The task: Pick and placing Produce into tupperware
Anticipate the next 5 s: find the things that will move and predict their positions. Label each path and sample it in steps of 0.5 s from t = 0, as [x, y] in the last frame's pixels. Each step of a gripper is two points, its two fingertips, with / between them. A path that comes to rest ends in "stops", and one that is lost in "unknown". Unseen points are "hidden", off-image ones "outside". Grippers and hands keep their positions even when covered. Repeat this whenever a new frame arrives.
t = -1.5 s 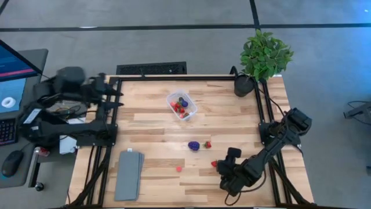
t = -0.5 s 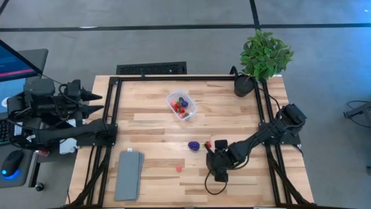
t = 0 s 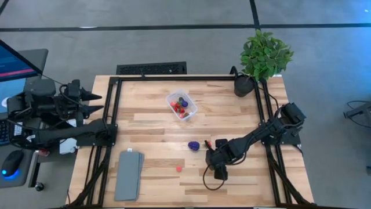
robot's right gripper: [216, 168]/[216, 159] [215, 168]/[215, 159] [215, 167]/[215, 159] [215, 166]/[215, 159] [214, 165]/[215, 158] [215, 166]/[215, 158] [215, 166]/[215, 159] [215, 166]/[215, 159] [216, 167]/[216, 160] [209, 163]/[210, 156] [196, 143]/[197, 137]

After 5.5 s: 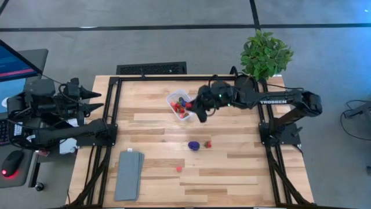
red strawberry: [189, 106] [187, 93] [183, 100] [181, 108] stops
robot's right gripper: [186, 110]/[188, 104] [184, 96]/[186, 91] [180, 102]/[182, 98] [179, 102]/[182, 98] [183, 107]/[185, 101] [205, 127]/[207, 119] [209, 137]/[211, 128] [208, 144]/[211, 136] [210, 147]/[213, 140] stops

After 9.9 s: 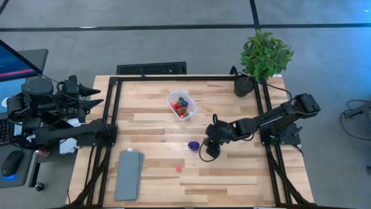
red strawberry: [207, 141] [200, 123] [196, 106] [192, 99] [185, 97] [181, 100] [181, 103] [181, 103] hidden hidden [185, 109]
robot's right gripper: [205, 145]/[207, 139] [197, 128]/[199, 122] [191, 109]/[194, 104] [190, 99]/[193, 95] [180, 100]/[184, 96] [176, 101]/[180, 98] [178, 103]/[182, 100] [178, 103]/[182, 100] [179, 105]/[184, 101] [178, 107]/[182, 103] [186, 119]/[189, 112]

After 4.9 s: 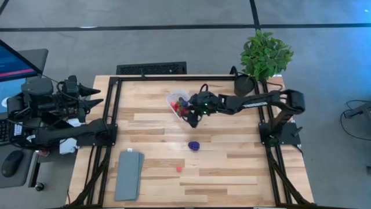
robot's right gripper: [182, 115]/[185, 109] [197, 136]/[198, 128] [194, 148]/[196, 139] [194, 148]/[196, 139] [194, 147]/[196, 138] [194, 151]/[197, 142] [193, 149]/[195, 140] [195, 151]/[198, 139] [193, 150]/[193, 136] [192, 150]/[189, 136] [191, 150]/[187, 136]

